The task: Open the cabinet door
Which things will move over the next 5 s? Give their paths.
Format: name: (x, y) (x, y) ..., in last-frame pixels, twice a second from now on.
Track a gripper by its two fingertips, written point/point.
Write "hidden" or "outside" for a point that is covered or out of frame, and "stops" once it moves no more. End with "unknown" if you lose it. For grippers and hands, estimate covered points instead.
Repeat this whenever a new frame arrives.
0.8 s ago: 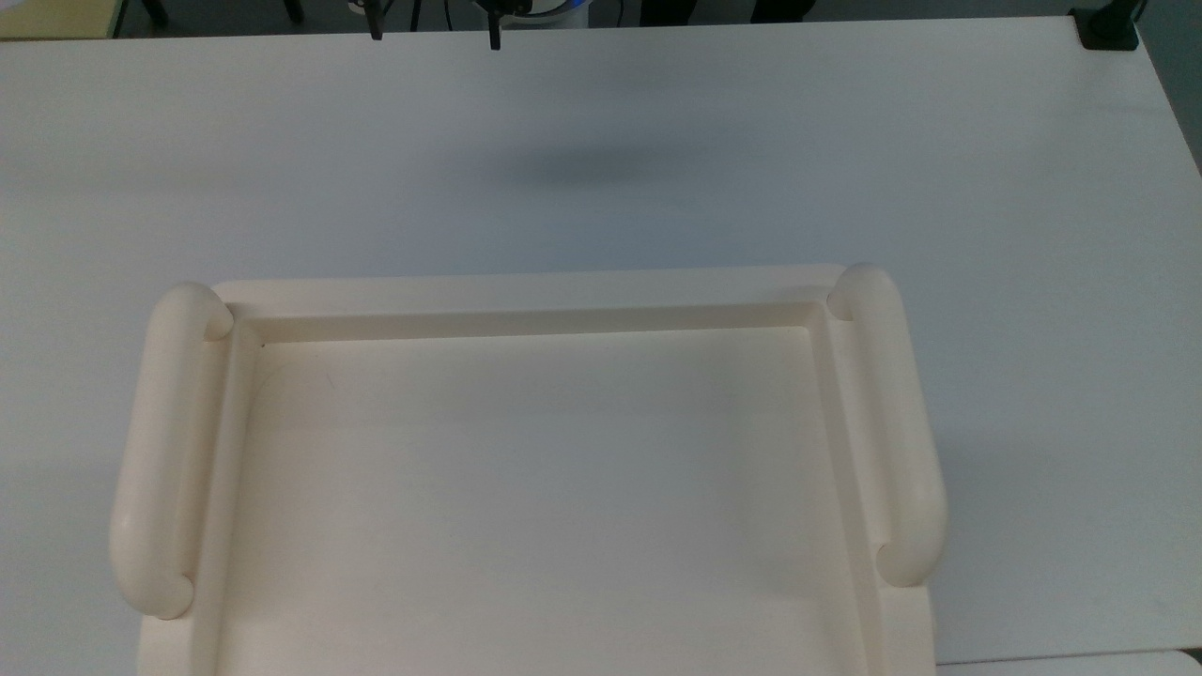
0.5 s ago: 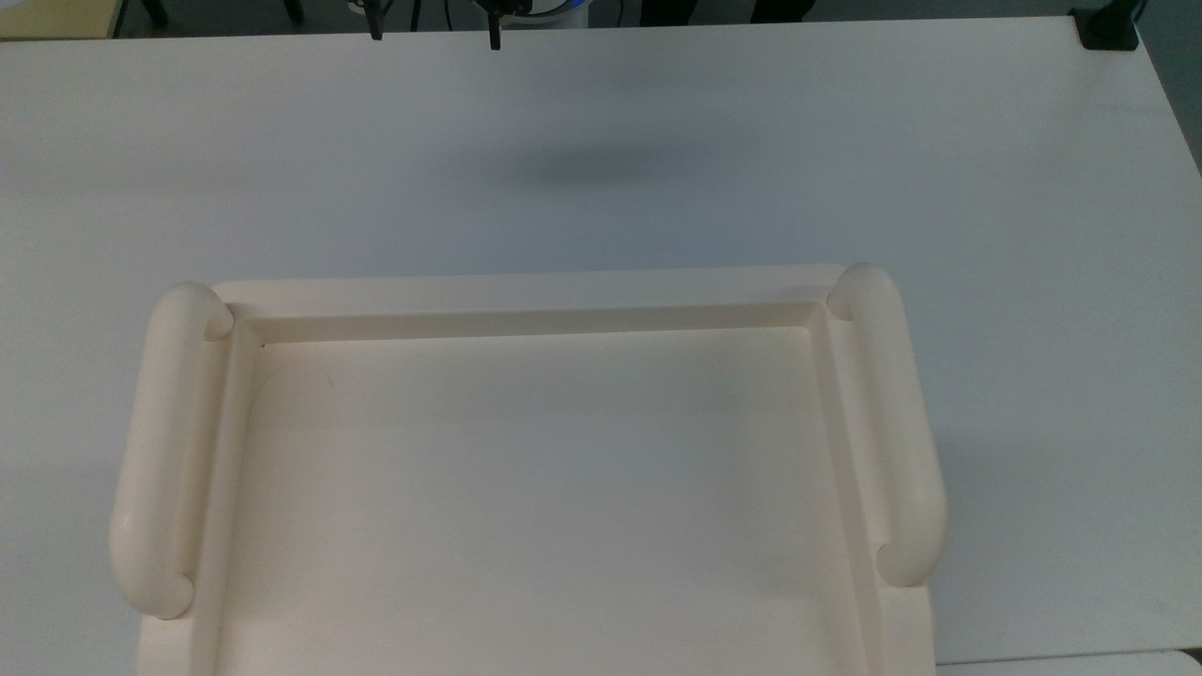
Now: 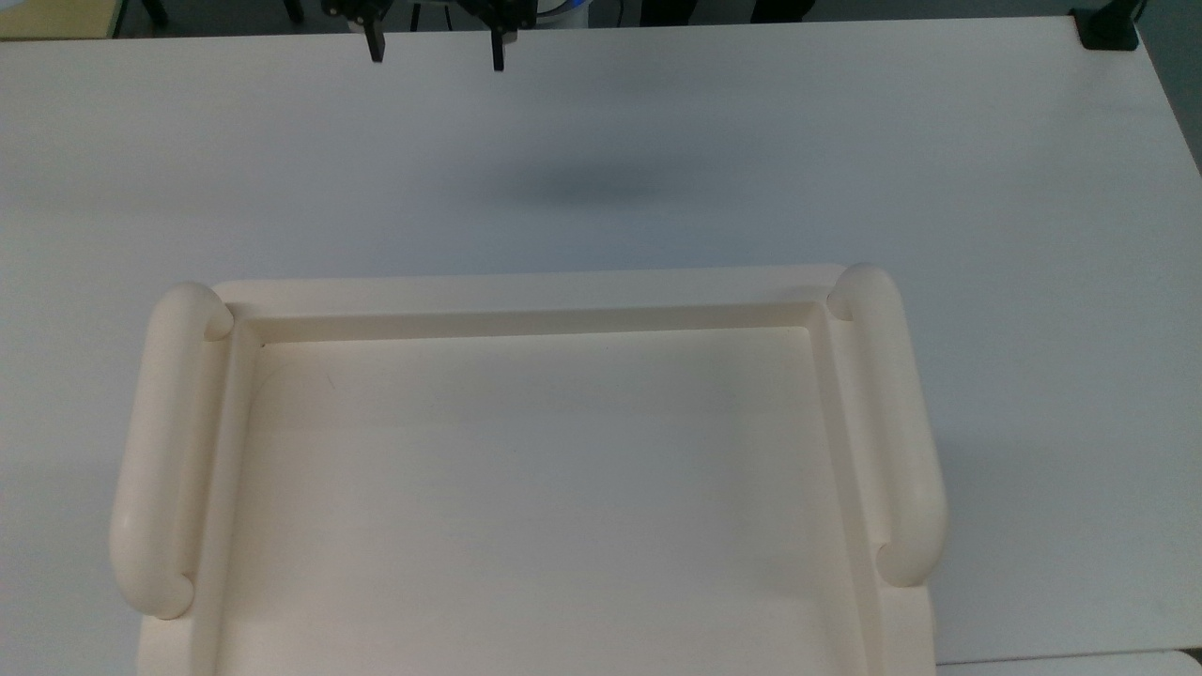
gripper: (386, 61)/(495, 70) (453, 142)/(573, 142) (563, 235)/(690, 231) (599, 290)/(736, 284) (633, 310)/(761, 304) (653, 335)/(741, 331) (674, 330)/(763, 328) (696, 333)/(775, 332) (700, 339)/(753, 339) (701, 341)/(740, 340) (706, 334)/(728, 334)

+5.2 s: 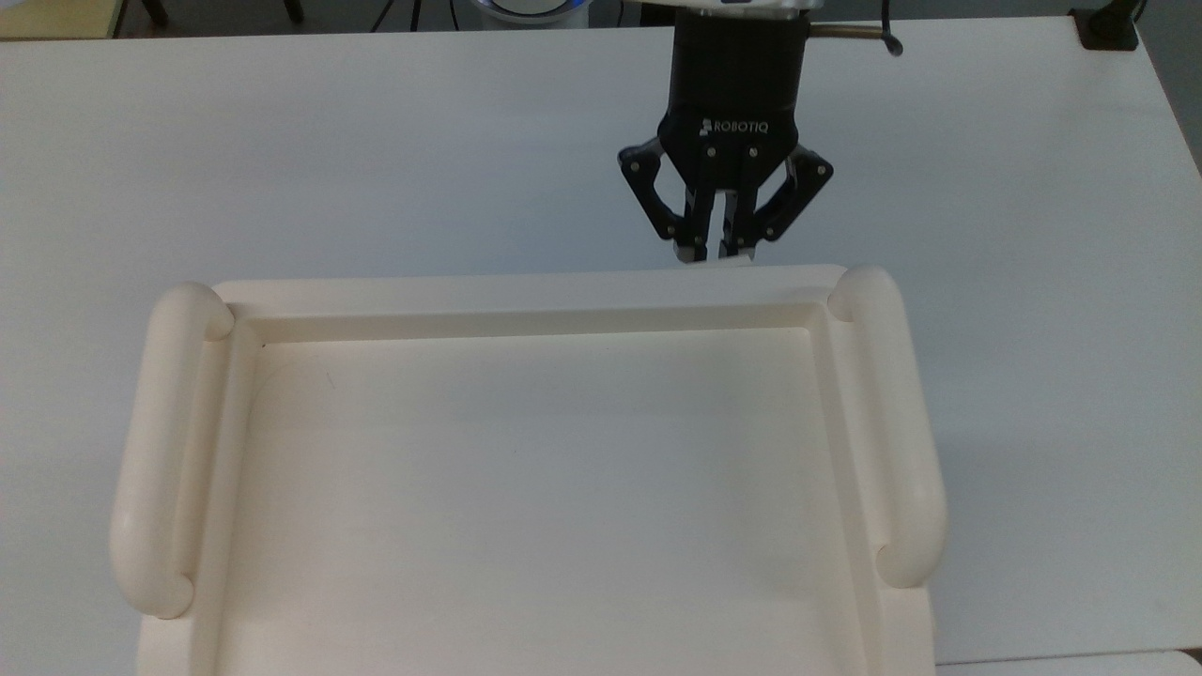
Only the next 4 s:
white cabinet door: (548, 330) (521, 277) (491, 245) (488, 243) (486, 242) (455, 230) (379, 203) (296, 210) (327, 204)
gripper: (695, 299)/(717, 299) (566, 192)/(654, 199) (469, 52)/(596, 61) (513, 39)/(643, 39) (610, 82)/(746, 69) (584, 163)/(708, 153) (498, 123)/(616, 118) (445, 109)/(558, 110) (427, 91)/(535, 95)

